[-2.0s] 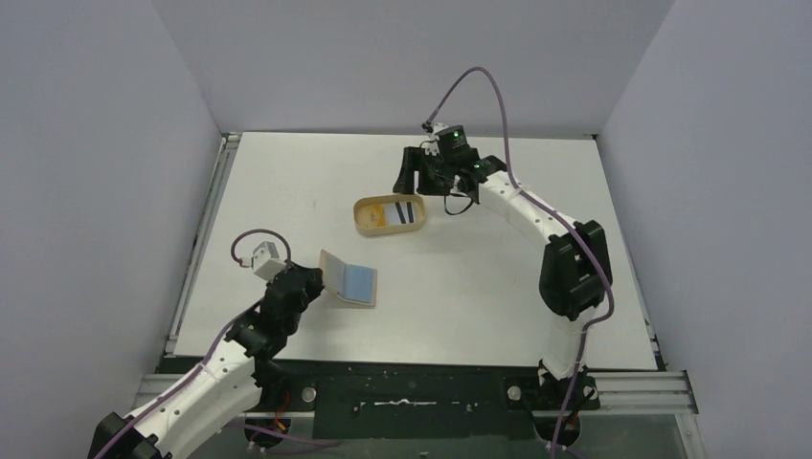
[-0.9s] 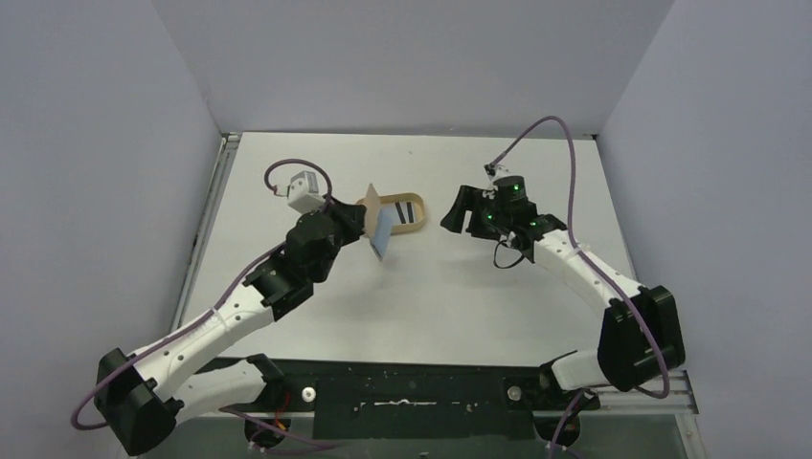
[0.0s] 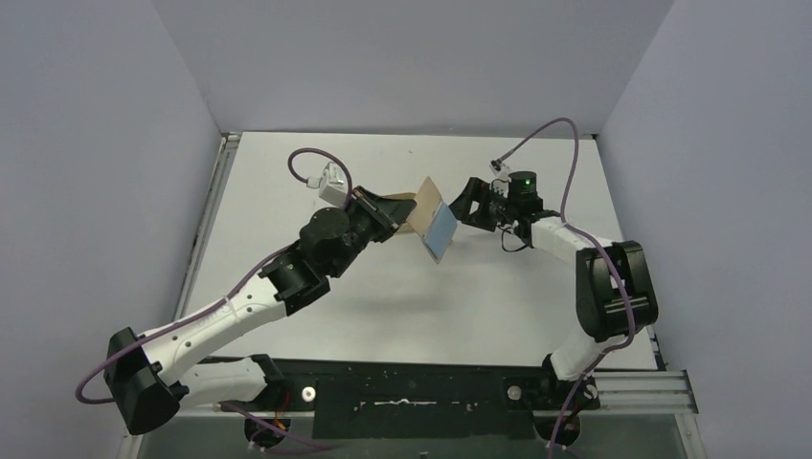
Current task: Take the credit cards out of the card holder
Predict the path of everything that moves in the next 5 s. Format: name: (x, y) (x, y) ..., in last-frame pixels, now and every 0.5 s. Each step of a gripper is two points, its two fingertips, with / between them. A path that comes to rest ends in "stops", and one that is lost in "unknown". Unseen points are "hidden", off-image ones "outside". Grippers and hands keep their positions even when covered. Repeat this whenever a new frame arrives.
tan card holder with blue sleeves: (433, 219) (420, 231) (407, 234) (401, 253) (397, 277) (394, 288) (388, 289) (383, 286) (380, 286) (378, 282) (377, 279)
robot's left gripper: (414, 200)/(414, 200) (400, 203)/(400, 203) (376, 208)/(376, 208) (369, 237)/(369, 237) (362, 269)/(362, 269) (360, 277)/(360, 277) (353, 285)/(353, 285) (347, 286)/(347, 286) stops
robot's right gripper: (442, 214)/(460, 220) (407, 244)/(420, 248) (409, 243)/(414, 249) (412, 255)/(418, 263) (433, 262)/(450, 270) (409, 245)/(431, 247) (357, 276)/(378, 281) (355, 276)/(378, 281) (349, 278)/(373, 283) (348, 272)/(367, 282) (351, 276)/(356, 280)

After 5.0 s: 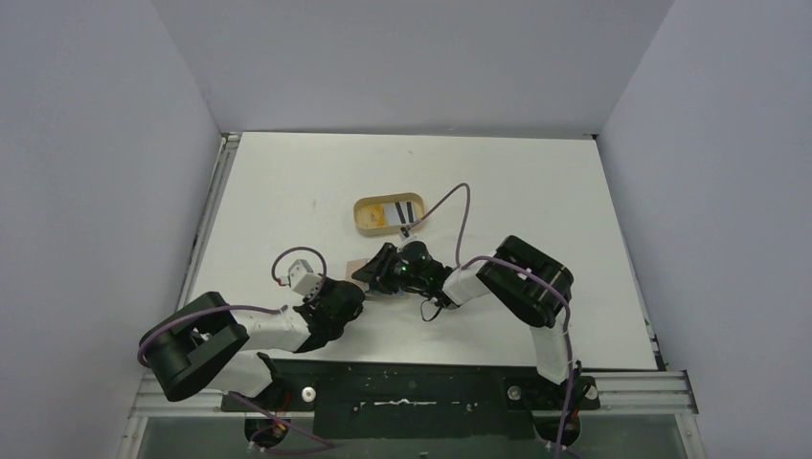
silver credit card: hidden hidden hidden hidden (379, 280) (379, 280) (383, 278) (383, 278) (383, 278) (385, 275) (399, 256)
robot's right gripper: (352, 277)/(357, 280) (357, 282)/(362, 285) (367, 283)/(370, 286) (373, 284)/(374, 286) (376, 286)/(376, 286) (376, 285)/(376, 285) (387, 280)/(387, 280) (385, 282)/(387, 284) (377, 274)/(383, 281) (380, 279)/(380, 279) (403, 257)/(403, 257)

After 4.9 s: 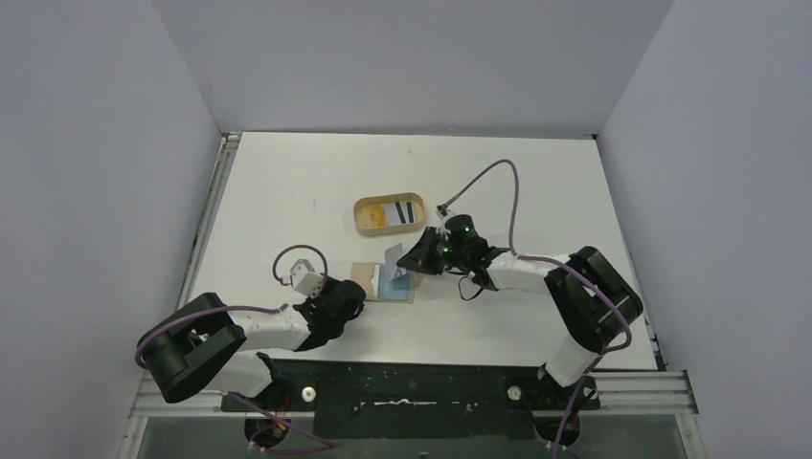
silver credit card: (395, 261) (430, 222) (436, 221) (439, 215) (438, 197) (422, 200) (410, 201) (404, 201) (400, 204) stops
robot's left gripper: (348, 285)/(348, 285) (340, 289)/(340, 289) (342, 277)/(342, 277) (343, 278)/(350, 249) (306, 273)/(323, 248) (309, 262)/(332, 245) (317, 249)/(339, 236) (314, 247)/(335, 234) stops
robot's right gripper: (399, 263)/(399, 263) (432, 225)/(432, 225) (438, 226)/(438, 226) (444, 222)/(444, 222) (441, 197)/(441, 197) (424, 207)/(424, 207) (413, 202)/(413, 202) (406, 201)/(406, 201) (403, 206)/(403, 206) stops

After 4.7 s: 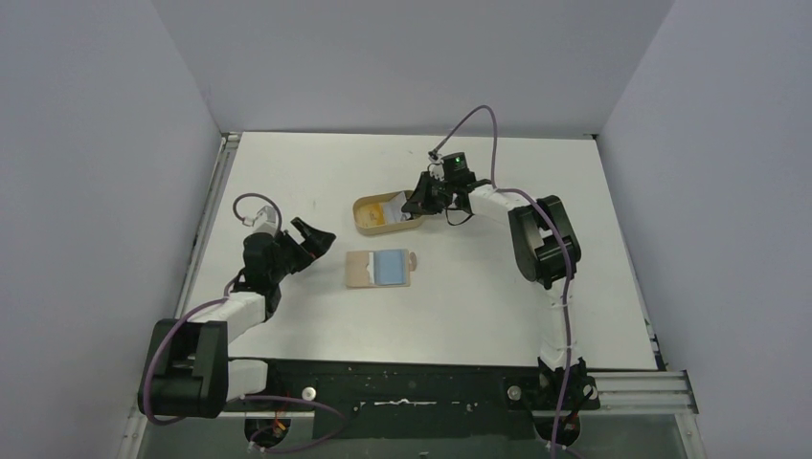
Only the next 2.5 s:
robot's left gripper: (313, 249)/(333, 235) (312, 249)/(332, 234) (311, 248)/(331, 234) (307, 236)/(328, 221) (299, 222)/(323, 206) (290, 225)/(317, 210)
robot's right gripper: (402, 209)/(402, 209) (403, 208)/(405, 208) (408, 201)/(414, 202) (414, 180)/(428, 183) (439, 195)/(470, 196) (458, 212)/(491, 218)

